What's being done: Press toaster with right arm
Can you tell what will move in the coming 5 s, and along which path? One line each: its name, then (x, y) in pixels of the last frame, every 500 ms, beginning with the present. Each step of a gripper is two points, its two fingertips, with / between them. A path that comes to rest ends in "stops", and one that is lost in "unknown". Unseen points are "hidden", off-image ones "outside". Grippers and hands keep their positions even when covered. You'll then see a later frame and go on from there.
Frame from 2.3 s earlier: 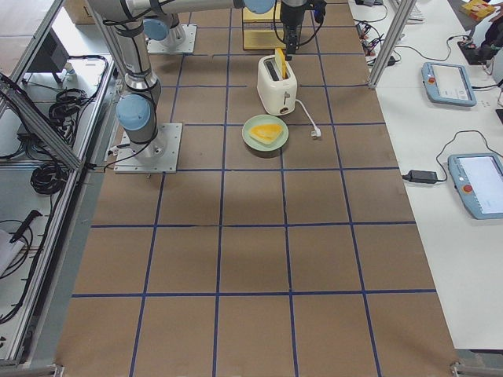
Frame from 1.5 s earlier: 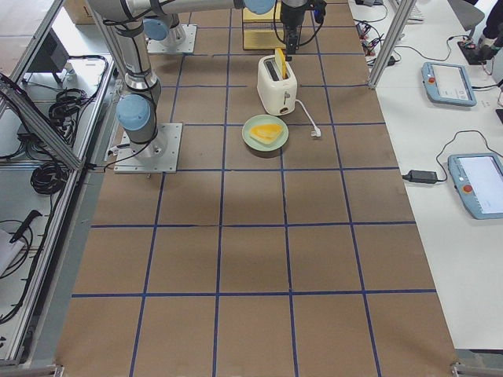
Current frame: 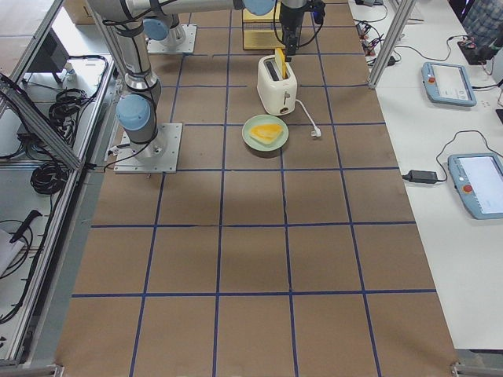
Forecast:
black robot gripper: (288, 61)/(288, 57) (292, 61)/(290, 58) (295, 61)/(290, 59) (299, 69)/(294, 68) (301, 80)/(296, 79) (297, 86)/(292, 85) (293, 91)/(289, 90) (291, 94)/(287, 93) (291, 96)/(287, 95) (290, 97)/(286, 97) (289, 100)/(286, 99)

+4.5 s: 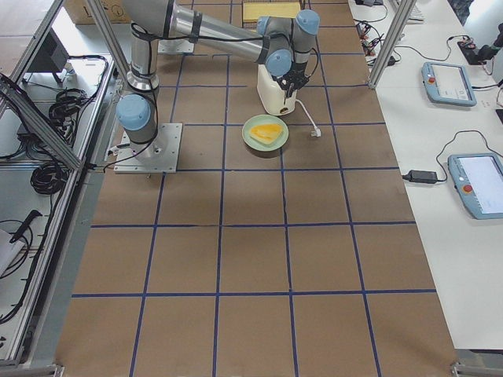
black robot gripper: (290, 97)/(286, 97) (289, 100)/(286, 99) (289, 102)/(285, 101) (288, 103)/(285, 103) (287, 105)/(284, 104) (286, 107)/(283, 106) (287, 97)/(284, 97) (288, 86)/(284, 85) (289, 74)/(285, 74) (290, 62)/(286, 61) (290, 52)/(286, 51)

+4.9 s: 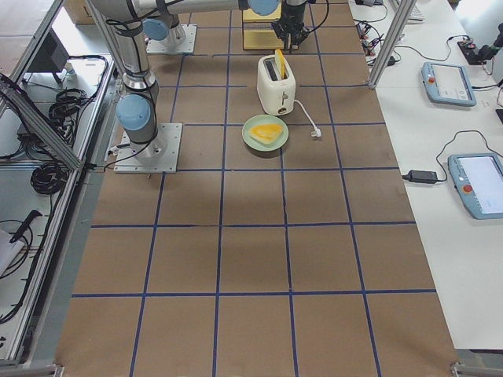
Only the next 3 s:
black robot gripper: (291, 53)/(286, 51) (289, 52)/(285, 49) (289, 54)/(287, 51) (290, 57)/(288, 53) (289, 59)/(288, 55) (287, 61)/(287, 57) (286, 64)/(286, 59)

